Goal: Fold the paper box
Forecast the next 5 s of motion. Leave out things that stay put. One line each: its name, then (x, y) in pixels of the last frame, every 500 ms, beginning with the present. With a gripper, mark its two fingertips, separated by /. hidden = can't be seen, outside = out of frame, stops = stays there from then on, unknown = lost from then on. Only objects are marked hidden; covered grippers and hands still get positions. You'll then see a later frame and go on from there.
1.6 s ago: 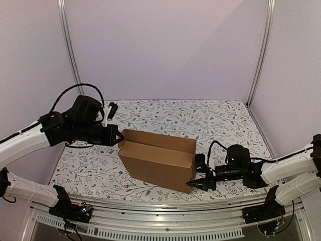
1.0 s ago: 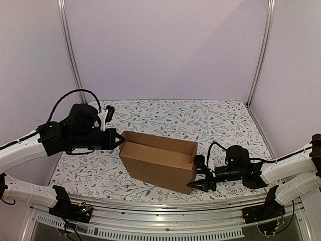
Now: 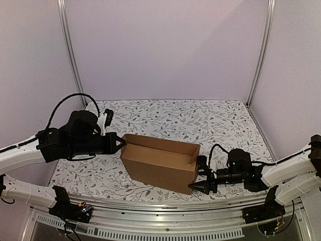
brown cardboard box: (161, 163) (165, 162) (169, 161) (171, 161) (171, 160) (170, 159) (169, 159) (168, 159) (167, 159) (166, 160) (167, 162)
robot's left gripper: (125, 146)/(126, 146) (130, 148)/(130, 148) (134, 148)/(134, 148) (134, 145)/(134, 145) (135, 143)/(136, 143) (136, 141)/(137, 141) (139, 139)/(139, 139) (134, 142)/(134, 142) (134, 143)/(134, 143) (132, 145)/(132, 145) (131, 152)/(131, 152)
robot's right gripper: (189, 184)/(192, 171) (187, 174)/(194, 159) (188, 171)/(193, 155) (189, 171)/(192, 158) (188, 171)/(191, 158) (187, 171)/(190, 158) (187, 170)/(190, 158) (185, 171)/(188, 158) stops

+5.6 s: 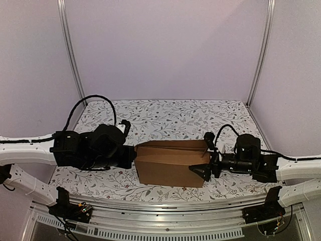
robot's right gripper: (190, 167)/(199, 150) (208, 157)/(220, 144) (205, 143)/(215, 138) (206, 141)/(214, 139) (205, 143)/(209, 142) (211, 144)/(213, 144) (211, 146)/(211, 146) (210, 150)/(210, 150) (209, 154)/(210, 154) (208, 134)/(216, 131) (202, 129)/(202, 129)

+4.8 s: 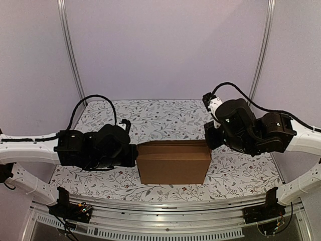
robot's left gripper: (136, 155)/(137, 155) (136, 155)/(137, 155) (131, 155)/(138, 156) (125, 158)/(139, 162) (131, 151)/(142, 157) (145, 138)/(148, 139) (144, 154)/(144, 154) (145, 153)/(145, 153) stops
robot's right gripper: (205, 126)/(205, 126) (200, 142)/(200, 142) (200, 141)/(200, 141) (199, 141)/(199, 141) (198, 146)/(198, 146) (196, 148)/(196, 148) (195, 149)/(195, 149) (192, 146)/(193, 146) (203, 146)/(203, 146) (204, 142)/(204, 142) (201, 144)/(201, 144)

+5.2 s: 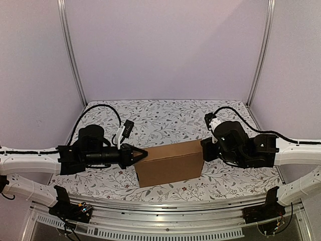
brown cardboard box: (170, 163) (170, 163) (170, 163) (170, 163) (169, 163) (168, 163) (162, 159) (154, 155) (149, 154) (152, 154) (153, 154)
robot's left gripper: (146, 153)/(146, 153) (146, 153)/(146, 153) (146, 152)/(146, 153) (145, 139)/(145, 139) (142, 131)/(143, 132) (146, 144)/(147, 144) (149, 150)/(150, 150) (146, 149)/(146, 149) (137, 145)/(137, 145) (143, 146)/(143, 146) (145, 148)/(146, 148)
robot's right gripper: (201, 143)/(201, 143) (200, 135)/(200, 134) (200, 140)/(200, 140) (194, 134)/(195, 134) (182, 166)/(182, 166) (185, 168)/(185, 168) (180, 159)/(180, 159) (166, 150)/(166, 150) (161, 143)/(161, 143) (162, 155)/(162, 155) (156, 161)/(156, 161)

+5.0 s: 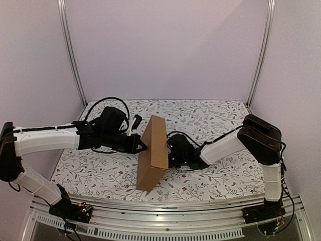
brown cardboard box: (152, 154) (158, 154) (161, 157) (160, 164) (160, 164) (161, 161) (163, 156) (165, 152) stops
robot's left gripper: (145, 148)/(146, 148) (150, 149)/(150, 149) (146, 149)/(146, 149) (139, 147)/(139, 147) (129, 151)/(129, 151) (129, 158)/(130, 158) (138, 161)/(139, 161) (145, 151)/(145, 151) (135, 140)/(141, 139) (112, 119)/(131, 117) (94, 106)/(113, 107)
robot's right gripper: (156, 161)/(156, 161) (162, 160)/(162, 160) (181, 161)/(181, 161) (195, 155)/(197, 155) (199, 154)/(199, 154) (187, 171)/(187, 171) (181, 166)/(181, 166) (186, 154)/(186, 154) (190, 145)/(200, 142) (207, 131)/(228, 125) (238, 113)/(261, 113)

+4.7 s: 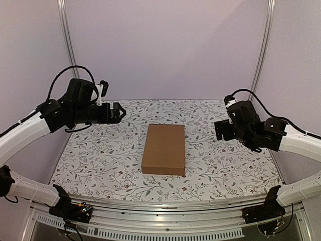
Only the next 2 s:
robot's left gripper: (105, 113)/(125, 112) (88, 105)/(106, 107) (77, 104)/(95, 109) (80, 113)/(99, 120) (81, 114)/(100, 120)
robot's right gripper: (217, 125)/(238, 120) (243, 112)/(266, 113) (254, 111)/(277, 108) (254, 117)/(277, 112) (253, 118)/(277, 112)

